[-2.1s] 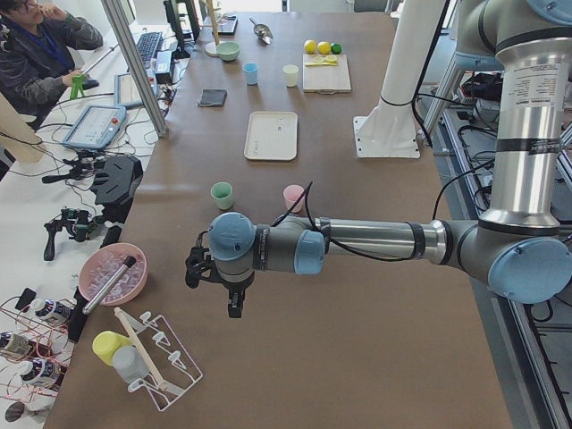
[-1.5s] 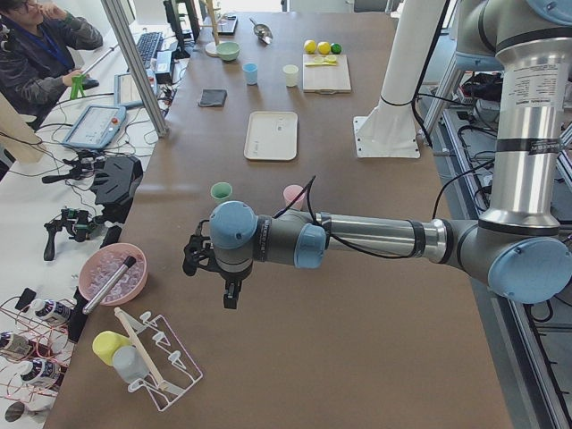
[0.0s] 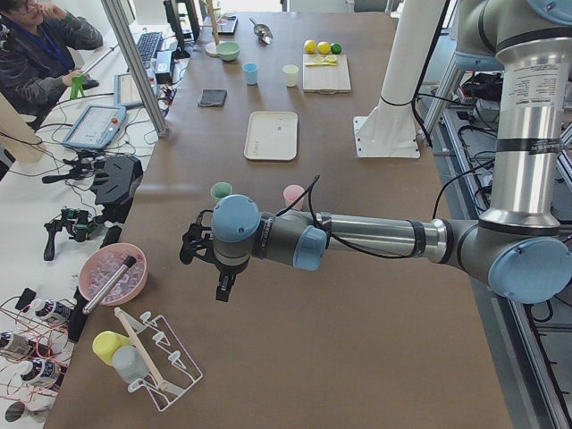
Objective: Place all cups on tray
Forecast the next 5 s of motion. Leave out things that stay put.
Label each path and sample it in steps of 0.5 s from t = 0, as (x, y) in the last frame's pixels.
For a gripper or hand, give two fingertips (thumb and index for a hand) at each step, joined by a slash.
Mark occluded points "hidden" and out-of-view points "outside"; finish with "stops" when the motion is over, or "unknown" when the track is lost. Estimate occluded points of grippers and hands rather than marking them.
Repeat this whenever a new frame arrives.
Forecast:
pink cup: (294, 198) (294, 198) hidden hidden hidden (294, 198) (294, 198) (294, 197) (290, 186) (281, 160) (279, 145)
robot's left gripper: (224, 292)/(234, 260) (203, 280)/(218, 250) (190, 265)/(208, 237) (202, 228)/(214, 202) (238, 197)/(242, 174) (278, 205)/(281, 184) (293, 211)/(296, 192) (292, 212)/(294, 200) (291, 197)/(291, 196) (280, 169)/(280, 169) (275, 147)/(275, 147)
robot's right gripper: (280, 3)/outside (276, 1)/outside outside (260, 16)/(262, 11) (260, 31)/(263, 25) (262, 36)/(265, 30) stops

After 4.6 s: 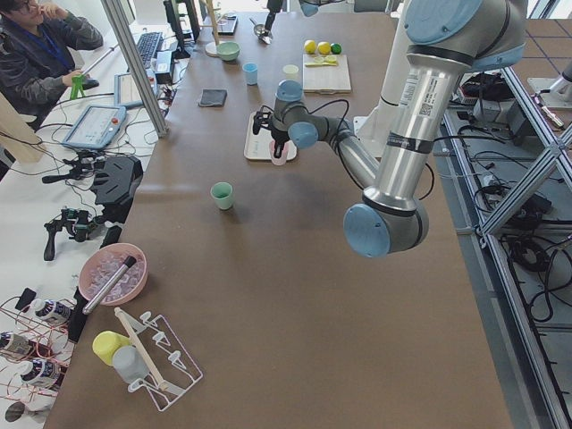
pink cup: (279, 153) (279, 142) (283, 140) (284, 142) stops
cream cup: (290, 75) hidden hidden hidden hidden (290, 75) (290, 75) (290, 75) (290, 86) (290, 97) (290, 109)
hand on the left: (80, 72)/(84, 78) (80, 72)/(84, 78) (76, 74)/(78, 81) (80, 74)/(84, 79) (86, 73)/(94, 76) (94, 72)/(104, 73) (104, 73)/(114, 66) (109, 74)/(118, 65) stops
hand on the right: (43, 12)/(39, 6) (43, 12)/(39, 6) (44, 12)/(41, 7) (46, 14)/(43, 9) (48, 16)/(45, 11) (52, 25)/(51, 21) (60, 53)/(66, 58) (70, 62)/(75, 69) stops
robot's left gripper: (277, 160)/(277, 160) (276, 145)/(276, 145) (283, 144)/(283, 144) (283, 147)/(283, 142) (269, 147)/(272, 131) (247, 160)/(254, 144) (244, 163)/(252, 146) (244, 163)/(252, 146) (241, 163)/(249, 146) (228, 174)/(238, 157) (225, 176)/(236, 160)
robot's right gripper: (265, 36)/(268, 30) (265, 36)/(268, 30) (266, 36)/(269, 30) (266, 36)/(269, 30) (270, 41)/(274, 37) (283, 63)/(286, 54) (290, 71)/(292, 62) (291, 71)/(292, 67) (285, 68)/(285, 68) (280, 82)/(281, 82) (290, 102)/(290, 102)

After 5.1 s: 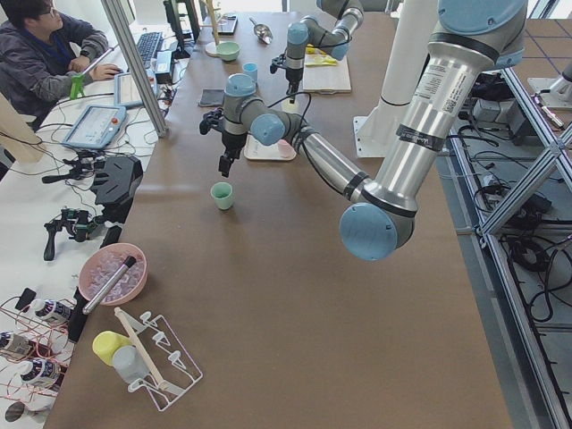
green cup: (222, 196) (222, 196) (222, 196) (222, 196) (222, 196) (223, 191) (226, 171) (230, 151) (239, 148) (247, 145) (254, 143)
green-handled reacher tool: (93, 67) (93, 67) (91, 66) (86, 64) (83, 61) (82, 58) (86, 56) stops
hand on the left: (111, 75)/(121, 69) (111, 75)/(121, 69) (108, 72)/(118, 67) (100, 60)/(108, 60) (93, 55)/(101, 57) (87, 53)/(96, 56) (87, 53)/(95, 57) (87, 54)/(94, 57) (87, 56)/(94, 58) stops
hand on the right: (71, 63)/(75, 70) (71, 63)/(75, 70) (74, 62)/(77, 68) (81, 57)/(85, 63) (89, 53)/(95, 56) (95, 48)/(104, 48) (96, 45)/(104, 48) (97, 42)/(104, 47) (100, 40)/(106, 44) (102, 37)/(108, 41) (104, 35)/(110, 39)
robot's left gripper: (225, 176)/(236, 160) (225, 177)/(236, 160) (220, 181)/(231, 165) (211, 204)/(223, 187) (211, 208)/(221, 190) (221, 206)/(228, 193) (224, 194)/(224, 193) (227, 162)/(227, 161) (246, 148)/(246, 148) (254, 146)/(254, 146) (254, 146)/(255, 142)
robot's right gripper: (291, 103)/(291, 103) (290, 105)/(291, 103) (272, 87)/(278, 78) (258, 56)/(261, 46) (259, 49)/(262, 40) stops

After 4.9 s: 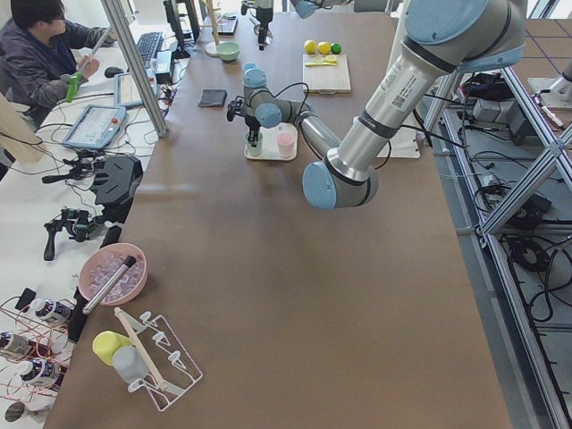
blue cup: (250, 73) (250, 73) (250, 73) (250, 73) (251, 74) (252, 74) (259, 84) (266, 95) (270, 108) (270, 112) (269, 114)
robot's left gripper: (254, 146)/(255, 144) (253, 142)/(254, 136) (227, 152)/(234, 135) (217, 163)/(226, 146) (216, 164)/(226, 147) (215, 166)/(225, 149) (215, 168)/(225, 152) (218, 173)/(227, 156) stops
robot's right gripper: (261, 50)/(264, 40) (261, 50)/(264, 41) (255, 54)/(257, 44) (248, 65)/(250, 56) (250, 69)/(252, 62) (253, 69)/(253, 69) (257, 69)/(257, 69) (268, 91)/(269, 91) (273, 104)/(273, 103) (268, 106)/(269, 104) (255, 97)/(261, 88)

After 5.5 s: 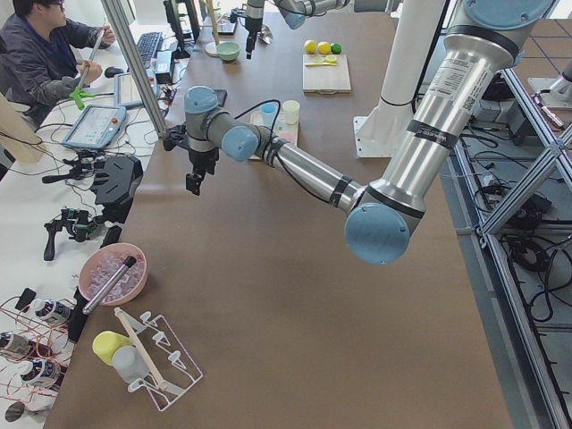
green-handled reacher tool: (89, 63) (89, 63) (89, 63) (89, 62) (91, 61) (92, 60) (95, 51) (99, 41) (103, 35) (106, 34) (108, 33)
hand on the left: (87, 62)/(95, 63) (87, 62)/(95, 63) (87, 62)/(95, 63) (87, 61)/(95, 62) (88, 60)/(95, 61) (88, 59)/(96, 60) (93, 61)/(100, 64) (97, 64)/(105, 67) (95, 63)/(104, 66) (82, 58)/(94, 58) (75, 55)/(89, 54)
robot's left gripper: (198, 193)/(211, 174) (195, 250)/(213, 227) (243, 321)/(255, 291) (258, 328)/(266, 295) (259, 322)/(266, 289) stops
robot's right gripper: (248, 60)/(252, 51) (260, 31)/(260, 22) (282, 22)/(282, 15) (284, 22)/(285, 15) (282, 19)/(282, 12) (287, 18)/(287, 11) (293, 9)/(295, 2) stops

